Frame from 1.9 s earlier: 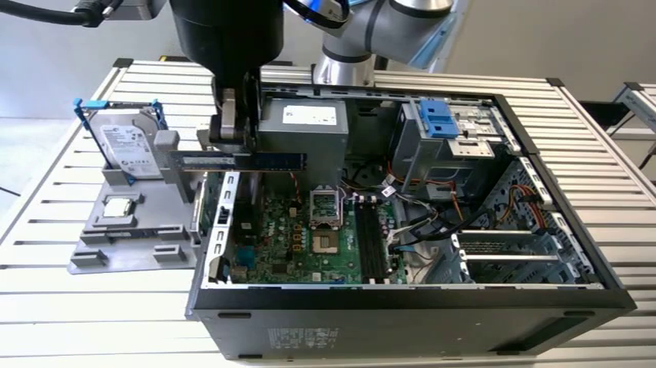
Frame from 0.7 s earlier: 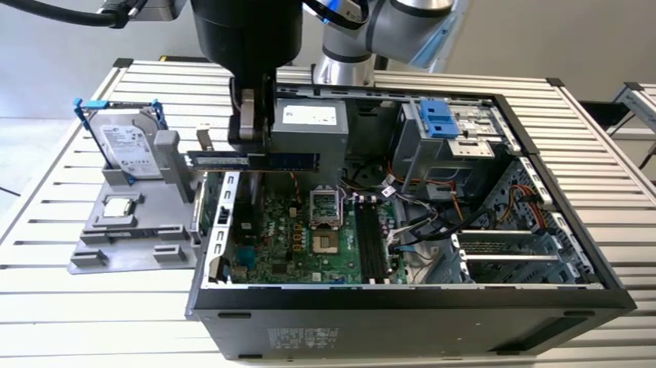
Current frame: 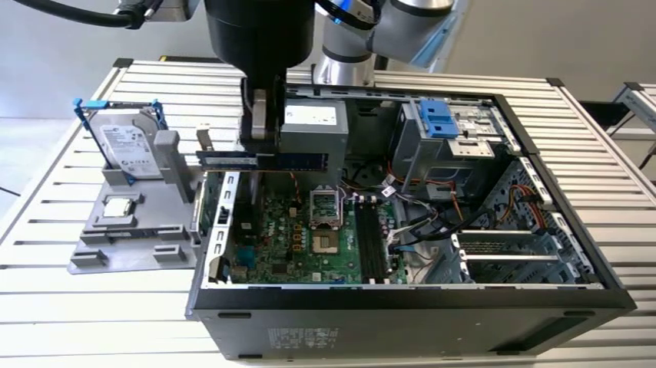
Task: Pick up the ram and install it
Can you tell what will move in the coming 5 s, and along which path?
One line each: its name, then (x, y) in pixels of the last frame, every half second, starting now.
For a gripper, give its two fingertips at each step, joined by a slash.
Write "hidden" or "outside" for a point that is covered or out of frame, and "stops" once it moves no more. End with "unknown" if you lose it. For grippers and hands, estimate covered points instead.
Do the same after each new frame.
RAM stick: (262, 162) (272, 162) (279, 162) (285, 162) (291, 162) (298, 162) (304, 162) (310, 162) (317, 162) (323, 162) (329, 162)
gripper: (270, 162)/(270, 162) (282, 162)/(282, 162) (288, 162)/(288, 162) (294, 162)/(294, 162) (300, 162)/(300, 162) (306, 162)/(306, 162) (312, 162)/(312, 162) (318, 162)/(318, 162) (324, 163)/(324, 163) (331, 163)/(331, 163) (337, 163)/(337, 163)

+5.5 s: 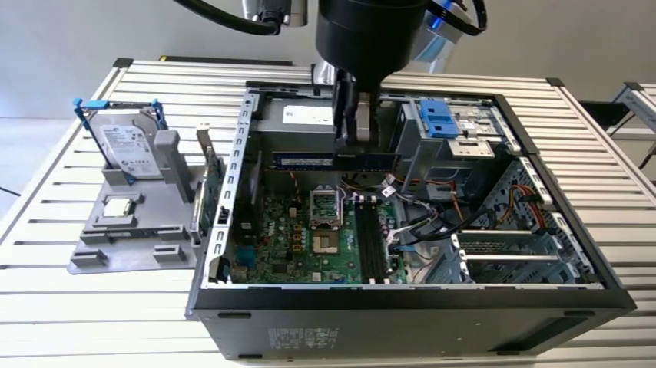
RAM stick: (335, 162) (341, 162) (347, 162) (354, 162) (360, 162) (366, 162) (372, 162) (378, 163) (384, 163) (390, 163) (395, 163)
gripper: (343, 163)/(343, 163) (349, 163)/(349, 163) (354, 163)/(354, 163) (360, 163)/(360, 163) (366, 163)/(366, 163) (372, 163)/(372, 163) (378, 163)/(378, 163) (384, 163)/(384, 163) (390, 163)/(390, 163) (396, 163)/(396, 163) (401, 163)/(401, 163)

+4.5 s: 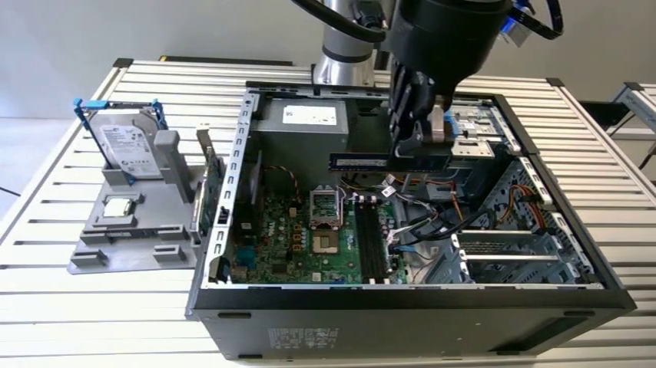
RAM stick: (390, 163) (395, 163) (400, 163) (405, 163) (408, 163) (411, 163) (413, 163) stops
gripper: (396, 163)/(396, 163) (401, 163)/(401, 163) (407, 164)/(407, 164) (412, 164)/(412, 164) (418, 164)/(418, 164) stops

